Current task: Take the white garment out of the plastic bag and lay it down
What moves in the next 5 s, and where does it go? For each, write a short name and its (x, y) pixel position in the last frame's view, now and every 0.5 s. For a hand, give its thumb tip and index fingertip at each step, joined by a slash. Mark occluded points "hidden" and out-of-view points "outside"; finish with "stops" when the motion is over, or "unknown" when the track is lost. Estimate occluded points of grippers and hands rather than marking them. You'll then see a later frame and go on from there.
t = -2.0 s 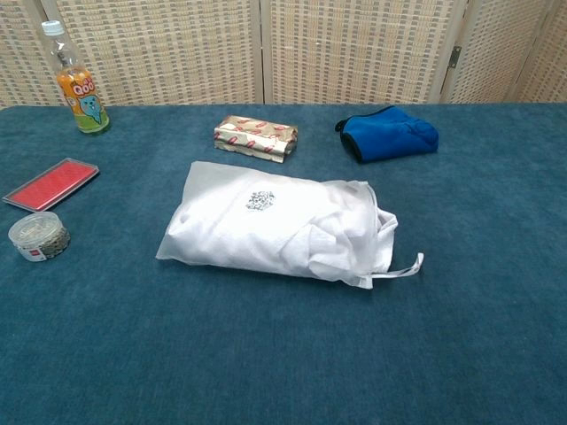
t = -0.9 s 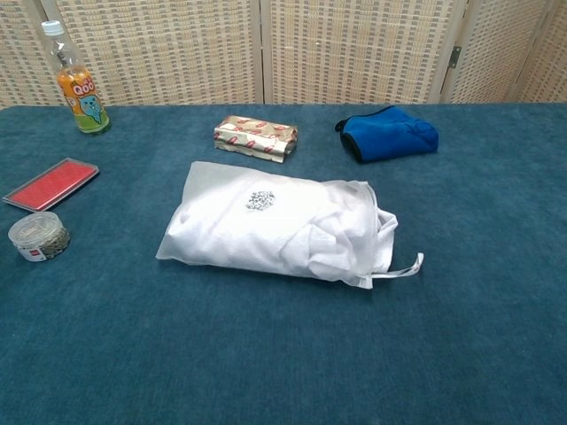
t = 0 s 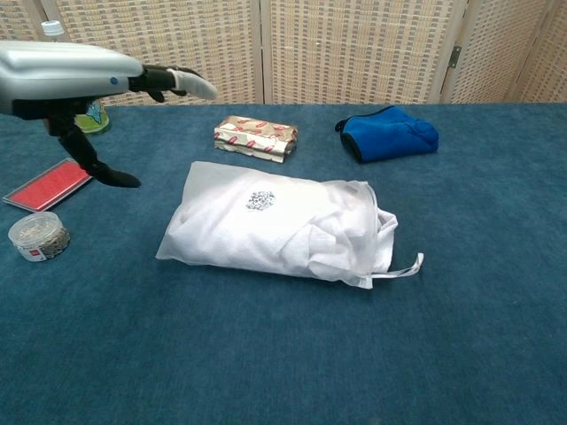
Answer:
translucent plastic bag: (270, 223) (270, 223) (270, 223) (269, 224) (261, 225) (260, 197) (278, 143) (312, 112) (316, 111) (318, 112) (312, 118)
white garment: (283, 226) (283, 226) (283, 226) (282, 227) (275, 226) (272, 199) (288, 144) (322, 112) (326, 112) (327, 113) (321, 118)
left robot hand: (139, 184)/(215, 95) (194, 212)/(272, 135) (220, 239)/(293, 171) (229, 244)/(284, 186) (242, 233)/(259, 197) (249, 191)/(258, 158) (264, 138)/(265, 92) (288, 102)/(286, 50) (294, 98)/(293, 46) (298, 96)/(297, 45) (293, 99)/(295, 52)
right robot hand: outside outside outside outside outside outside outside (532, 125)/(505, 81) (499, 114)/(470, 65) (485, 131)/(450, 65) (458, 136)/(431, 80)

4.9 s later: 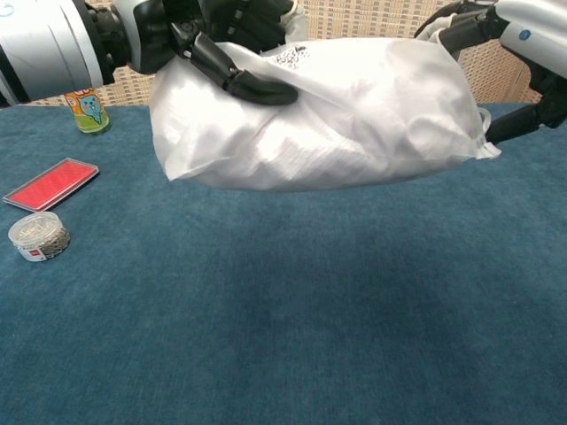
translucent plastic bag: (314, 114) (305, 132) (317, 200) (322, 227) (323, 227) (323, 227) (323, 228) (323, 230) (323, 230) (322, 231) (318, 233)
white garment: (322, 115) (315, 132) (330, 195) (337, 220) (338, 220) (338, 220) (338, 221) stops
left robot hand: (297, 95)/(296, 47) (280, 118)/(293, 73) (233, 151)/(266, 104) (186, 200)/(218, 167) (170, 251)/(203, 231) (199, 280)/(246, 263) (223, 285)/(276, 269) (204, 289)/(259, 274) (191, 301)/(253, 285) (196, 307)/(256, 291) (205, 308)/(242, 293)
right robot hand: (461, 135)/(431, 77) (449, 138)/(431, 94) (431, 162)/(415, 136) (427, 171)/(412, 154) (427, 170)/(412, 154) (424, 170)/(410, 154) (423, 172)/(409, 156) stops

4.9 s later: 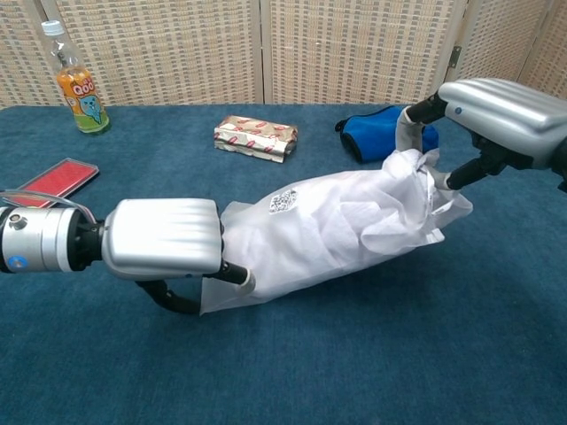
translucent plastic bag: (319, 233) (313, 233) (309, 232) (309, 230) (301, 228) (279, 223) (252, 217) (224, 210) (217, 213) (222, 210) (225, 212)
white garment: (338, 225) (338, 224) (338, 223) (338, 222) (339, 219) (356, 204) (391, 189) (431, 179) (456, 191) (471, 187) (451, 210)
left robot hand: (204, 308)/(243, 293) (212, 306)/(237, 295) (217, 302)/(230, 295) (218, 297)/(226, 293) (208, 292)/(216, 290) (185, 276)/(193, 271) (153, 256)/(161, 252) (131, 245)/(136, 240) (120, 242)/(126, 237) (122, 238)/(134, 235) (113, 238)/(150, 213)
right robot hand: (427, 174)/(411, 159) (426, 172)/(411, 157) (426, 170)/(411, 155) (426, 169)/(411, 154) (432, 164)/(418, 148) (457, 137)/(443, 121) (508, 99)/(493, 81) outside outside outside (489, 147)/(436, 60)

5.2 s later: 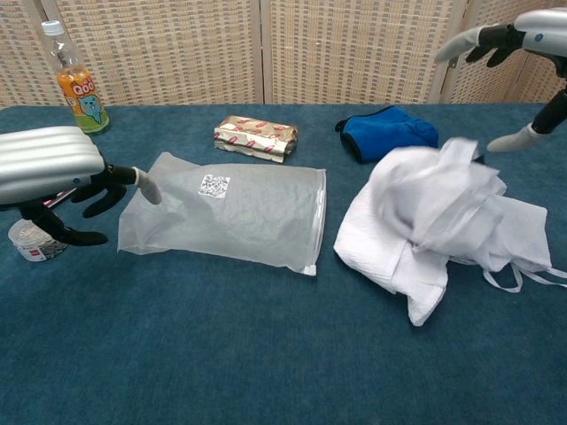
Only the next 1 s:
left robot hand: (107, 239)/(157, 202) (73, 190)/(121, 121) (0, 159)/(8, 89)
right robot hand: (489, 147)/(436, 60) (563, 114)/(524, 1) outside

